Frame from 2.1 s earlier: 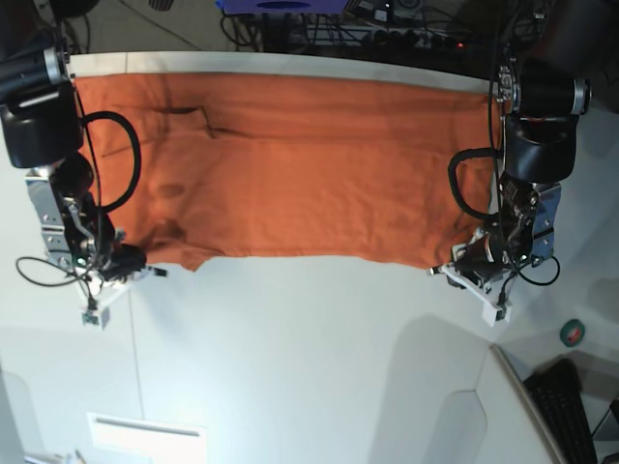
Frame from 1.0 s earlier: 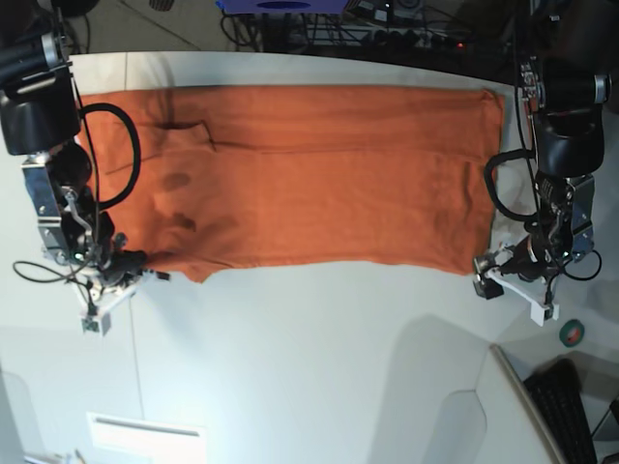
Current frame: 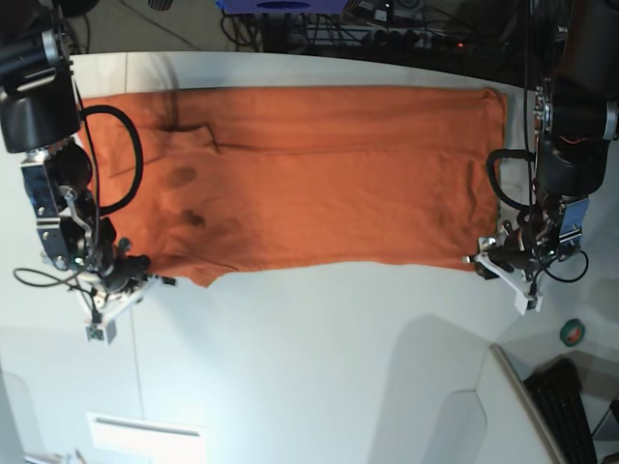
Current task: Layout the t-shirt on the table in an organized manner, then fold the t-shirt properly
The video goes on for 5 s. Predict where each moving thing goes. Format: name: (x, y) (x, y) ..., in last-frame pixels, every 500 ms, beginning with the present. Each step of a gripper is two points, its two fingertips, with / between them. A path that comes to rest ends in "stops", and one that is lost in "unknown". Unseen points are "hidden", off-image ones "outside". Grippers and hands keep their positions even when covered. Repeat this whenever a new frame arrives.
orange t-shirt: (285, 179) (289, 183) (288, 183) (285, 184) (285, 171) (284, 164) (283, 158) (287, 152) (289, 150) stops
robot's left gripper: (500, 263)/(480, 266) (492, 265)/(490, 265) (480, 264)/(479, 264) (506, 253)/(505, 253) (512, 209)/(510, 209) (499, 153)/(498, 152) (492, 135)/(491, 135) (511, 157)/(510, 157) (510, 152)/(508, 151) stops
robot's right gripper: (136, 301)/(135, 301) (136, 301)/(135, 301) (137, 303)/(135, 303) (134, 305)/(133, 305) (141, 265)/(139, 265) (130, 252)/(128, 252) (135, 223)/(134, 223) (116, 202)/(114, 202) (141, 186)/(140, 186) (147, 174)/(145, 174) (141, 166)/(139, 165)

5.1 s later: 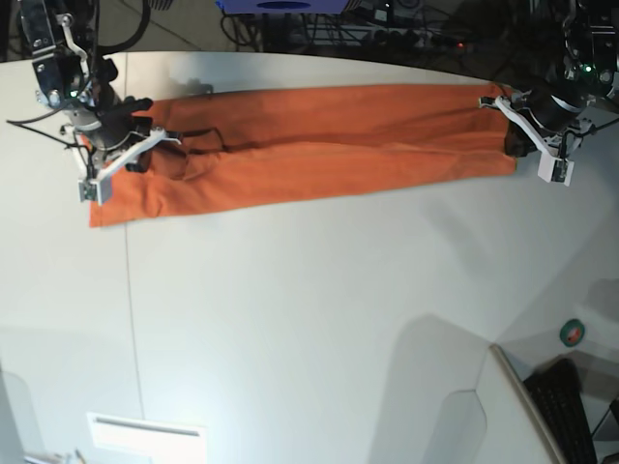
orange t-shirt: (290, 147) (291, 146) (291, 146) (291, 146) (285, 152) (277, 160) (272, 164) (272, 164) (274, 164) (286, 164) (287, 164)
robot's left gripper: (512, 151)/(511, 150) (509, 132)/(507, 132) (544, 148)/(506, 141) (492, 145)/(492, 145) (475, 159)/(475, 159) (470, 187)/(469, 187) (521, 188)/(521, 188) (545, 181)/(512, 194) (498, 185)/(485, 189) (524, 199)/(521, 199) (418, 190)/(415, 190)
robot's right gripper: (140, 172)/(139, 172) (140, 167)/(138, 166) (129, 173)/(109, 169) (121, 197)/(121, 197) (114, 172)/(113, 172) (102, 162)/(102, 162) (100, 193)/(100, 193) (103, 190)/(103, 190) stops

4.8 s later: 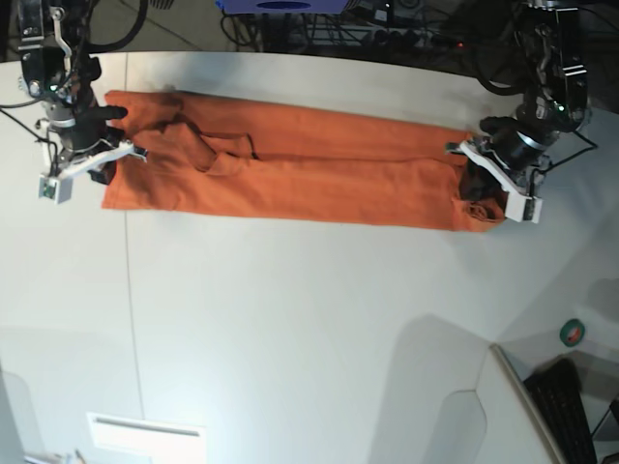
orange t-shirt: (293, 164) (277, 163) (262, 162) (250, 161) (250, 161) (250, 161) (250, 161) (248, 161) (246, 161) stops
robot's left gripper: (469, 196)/(467, 196) (357, 182)/(354, 182) (307, 178)/(304, 177) (298, 189)/(295, 188) (297, 189)/(294, 188) (298, 177)/(294, 176) (298, 181)/(294, 180) (305, 186)/(274, 176) (321, 204)/(321, 204) (315, 169)/(315, 169) (254, 162)/(253, 161)

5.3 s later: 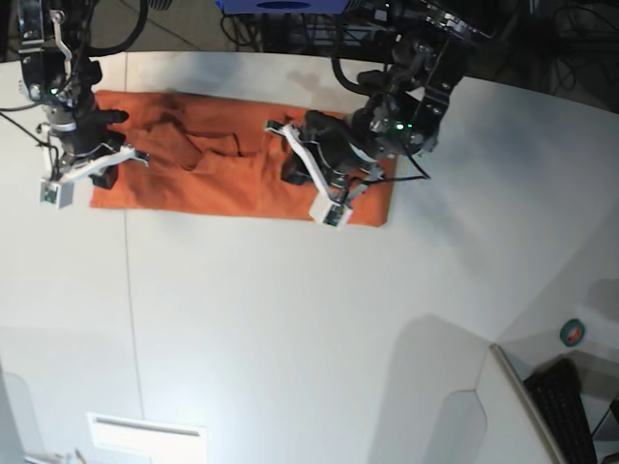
orange t-shirt: (242, 160) (242, 160) (242, 160) (242, 160) (240, 160) (234, 159) (223, 158) (213, 158) (213, 158) (246, 179) (272, 195)
robot's left gripper: (283, 175)/(283, 175) (469, 192)/(469, 192) (473, 189)/(473, 189) (398, 190)/(398, 190) (394, 175)/(394, 175) (394, 176)/(393, 176) (404, 164)/(404, 164) (426, 174)/(426, 174) (323, 192)/(323, 192) (288, 166)/(288, 166) (358, 217)/(357, 217)
robot's right gripper: (106, 190)/(106, 190) (243, 154)/(239, 155) (284, 145)/(259, 149) (282, 135)/(257, 138) (273, 141)/(262, 142) (249, 135)/(248, 135) (231, 135)/(229, 135) (222, 146)/(196, 148) (153, 169)/(129, 165) (79, 214)/(58, 204) (117, 199)/(97, 192)

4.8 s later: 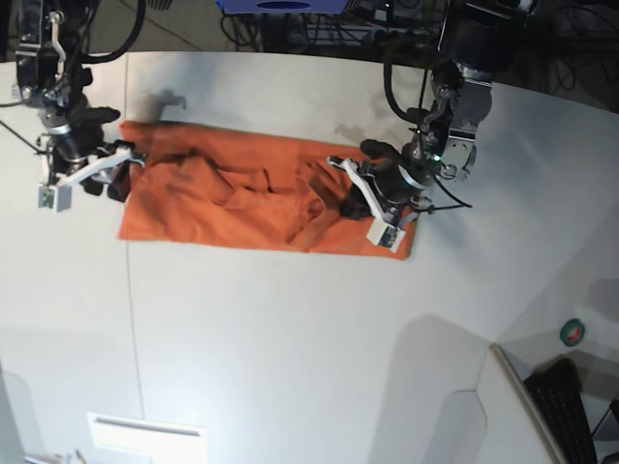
orange t-shirt: (268, 193) (278, 197) (287, 200) (287, 200) (286, 197) (283, 194) (282, 194) (281, 194) (279, 194) (274, 195) (272, 201)
robot's left gripper: (351, 208)/(351, 208) (366, 226)/(366, 226) (506, 173)/(505, 173) (510, 141)/(510, 141) (517, 136)/(517, 136) (507, 131)/(507, 131) (492, 191)/(492, 191) (435, 202)/(435, 202) (429, 188)/(428, 188) (414, 181)/(413, 181) (412, 181)/(412, 181)
robot's right gripper: (117, 204)/(97, 198) (118, 196)/(98, 189) (124, 191)/(122, 190) (161, 169)/(160, 169) (173, 144)/(172, 144) (161, 193)/(140, 187) (166, 183)/(137, 175) (170, 187)/(141, 178) (183, 191)/(154, 182) (173, 204)/(155, 197) (150, 219)/(147, 218)

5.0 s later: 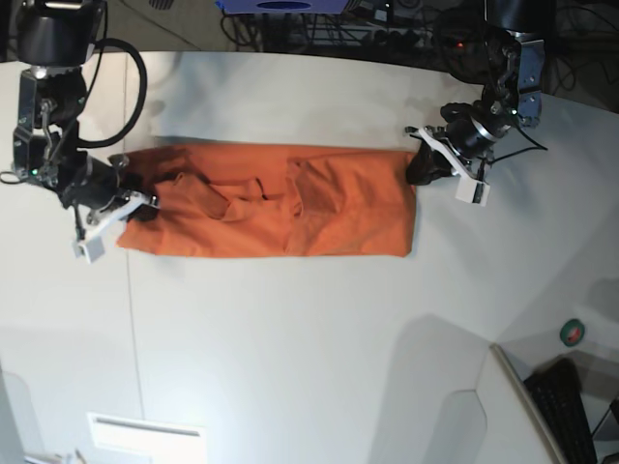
orange t-shirt: (272, 201) (291, 205) (311, 205) (330, 204) stops
robot's left gripper: (412, 181)/(412, 181) (419, 188)/(419, 188) (436, 199)/(436, 199) (404, 195)/(404, 195) (407, 194)/(407, 194) (423, 187)/(423, 187) (516, 154)/(516, 154) (529, 155)/(529, 155) (558, 152)/(558, 152) stops
robot's right gripper: (150, 219)/(147, 218) (204, 240)/(201, 240) (291, 227)/(287, 228) (344, 234)/(341, 235) (355, 215)/(352, 216) (353, 228)/(349, 229) (375, 225)/(338, 237) (421, 190)/(388, 209) (323, 246)/(322, 247) (379, 261)/(378, 262) (374, 256)/(373, 257)

